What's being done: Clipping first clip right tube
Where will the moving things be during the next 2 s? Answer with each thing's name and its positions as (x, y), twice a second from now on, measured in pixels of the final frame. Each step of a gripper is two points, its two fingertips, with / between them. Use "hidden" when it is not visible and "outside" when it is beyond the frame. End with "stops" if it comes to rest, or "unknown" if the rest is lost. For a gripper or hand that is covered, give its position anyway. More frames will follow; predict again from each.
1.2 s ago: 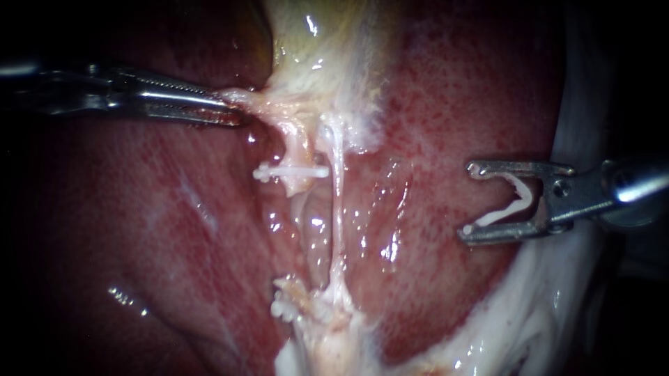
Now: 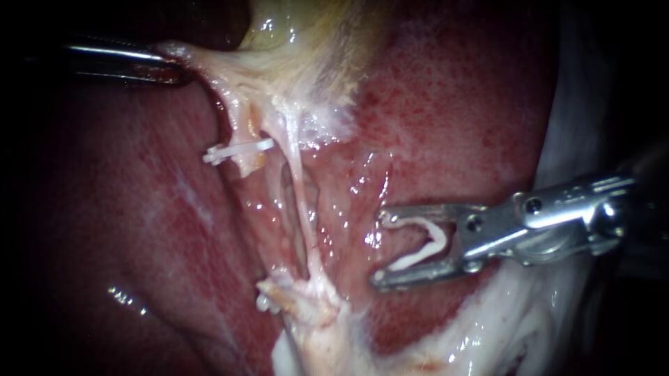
white surgical clip: (416, 243) (370, 249) (340, 254) (320, 263) (322, 270)
right gripper: (380, 217)/(373, 280) (335, 226)/(328, 285) (305, 234)/(300, 288) (281, 249)/(281, 299) (278, 262)/(282, 305)

